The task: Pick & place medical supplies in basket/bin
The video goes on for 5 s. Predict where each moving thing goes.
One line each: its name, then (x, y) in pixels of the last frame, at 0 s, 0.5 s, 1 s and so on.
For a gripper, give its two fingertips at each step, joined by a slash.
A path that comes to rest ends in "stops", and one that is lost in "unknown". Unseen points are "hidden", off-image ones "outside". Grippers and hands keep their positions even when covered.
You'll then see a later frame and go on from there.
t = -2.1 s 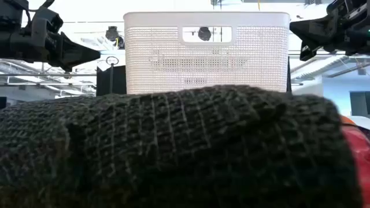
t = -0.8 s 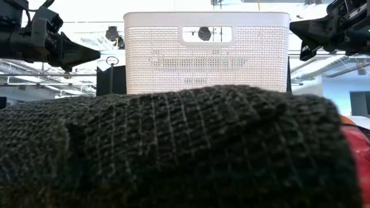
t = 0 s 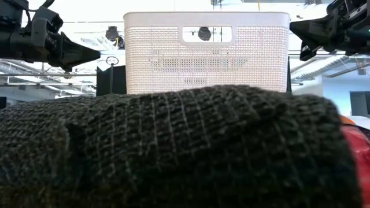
robot's left gripper: (100, 55)/(99, 53) (100, 55)/(99, 53) (100, 55)/(99, 53) (100, 48)/(99, 46) (100, 49)/(99, 45) (100, 51)/(100, 48) (101, 53)/(100, 51) (100, 57)/(100, 54) (100, 57)/(100, 55) (100, 60)/(100, 57) (100, 62)/(100, 59)
robot's right gripper: (288, 42)/(288, 42) (288, 42)/(288, 42) (288, 42)/(288, 42) (288, 41)/(288, 41) (289, 32)/(289, 32) outside outside outside/(294, 3) (349, 101)/(304, 101) (359, 133)/(310, 129) (355, 165)/(305, 152)

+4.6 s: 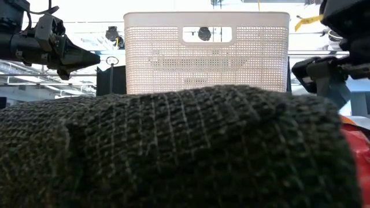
flat white packet: (358, 123) hidden hidden hidden (310, 5) hidden hidden hidden hidden hidden hidden
robot's right gripper: (360, 138)/(311, 133) (355, 172)/(305, 157) (335, 105)/(300, 108) outside outside/(293, 8) outside (206, 25)/(206, 29) (202, 103)/(199, 102) (215, 132)/(210, 130) (216, 130)/(209, 126) (212, 54)/(210, 57)

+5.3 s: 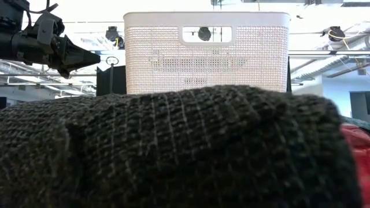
printed plastic pouch: hidden hidden hidden hidden hidden hidden hidden hidden hidden (150, 90) (120, 59)
robot's left gripper: (100, 59)/(100, 57) (99, 56)/(98, 53) (94, 58)/(92, 55) (87, 2)/outside (107, 17)/(102, 20) (112, 73)/(96, 65) (116, 102)/(108, 100) (126, 123)/(114, 123) (126, 127)/(125, 128) (122, 117)/(122, 117) (98, 19)/(98, 19)
robot's right gripper: outside (291, 5)/(291, 5) (292, 27)/(292, 27) (290, 35)/(290, 35) stops

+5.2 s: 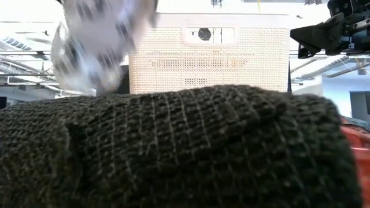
printed plastic pouch: (99, 38) hidden hidden (207, 44) hidden hidden hidden hidden hidden hidden hidden
robot's left gripper: outside outside outside (189, 27)/(189, 27) (195, 62)/(195, 62) (182, 92)/(182, 92) (192, 65)/(194, 68) (136, 13)/(133, 13) outside (95, 24)/(95, 24) (96, 47)/(96, 47)

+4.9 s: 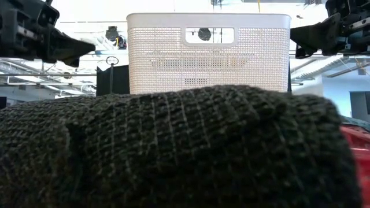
white perforated basket: (209, 65) (202, 63) stops
robot's left gripper: (95, 47)/(95, 47) (96, 45)/(96, 45) (99, 72)/(98, 72) (101, 65)/(101, 64) (100, 68)/(100, 67) (100, 72)/(99, 71) (99, 71)/(99, 71) (100, 72)/(99, 71) (99, 71)/(99, 71) (100, 69)/(99, 68) (101, 64)/(100, 63)
robot's right gripper: (287, 46)/(287, 46) outside outside outside/(244, 3) (302, 89)/(230, 77) (319, 165)/(246, 148) (291, 148)/(249, 144) outside outside outside outside

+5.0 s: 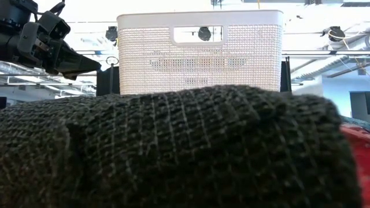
robot's left gripper: (101, 64)/(100, 63) (101, 65)/(100, 64) (100, 70)/(99, 69) (100, 71)/(99, 70) (101, 69)/(100, 69) (102, 59)/(101, 59) (102, 56)/(102, 56) (102, 57)/(101, 56) (102, 57)/(101, 56) (102, 58)/(101, 56) (102, 44)/(101, 41)
robot's right gripper: outside (191, 54)/(192, 57) (202, 112)/(202, 113) (203, 113)/(204, 114) (203, 69)/(204, 72) outside (290, 6)/(290, 6) (298, 18)/(298, 18) (297, 9)/(297, 9) (295, 19)/(295, 19) (295, 21)/(295, 21)

